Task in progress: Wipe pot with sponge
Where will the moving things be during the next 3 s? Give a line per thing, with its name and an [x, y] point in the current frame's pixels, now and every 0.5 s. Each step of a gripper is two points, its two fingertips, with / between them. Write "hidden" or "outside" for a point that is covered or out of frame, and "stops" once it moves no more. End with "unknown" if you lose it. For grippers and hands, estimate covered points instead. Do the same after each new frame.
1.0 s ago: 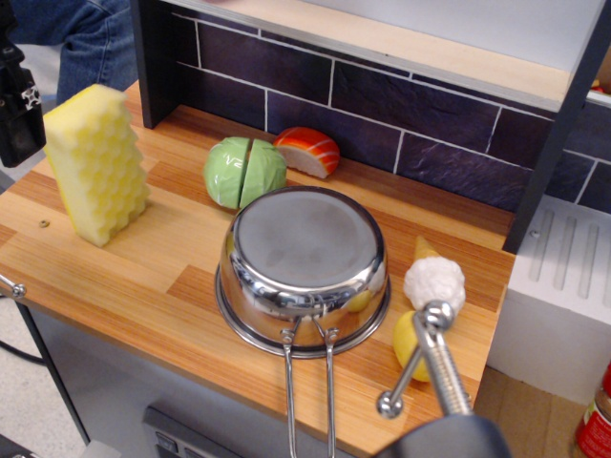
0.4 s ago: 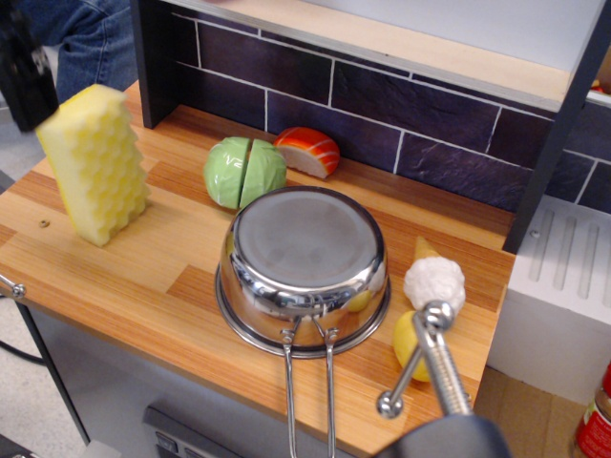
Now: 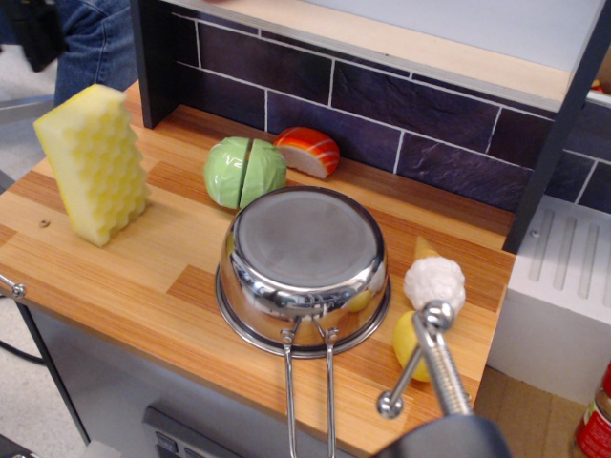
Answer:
yellow sponge: [95, 164] [95, 164] [99, 167] [136, 138] [209, 138] [274, 182] [299, 197]
black robot gripper: [46, 65]/[0, 52] [93, 109]/[31, 99] [117, 137]/[58, 123] [154, 110]/[107, 96] [228, 100]/[189, 90] [313, 149]/[271, 141] [353, 171]/[311, 164]

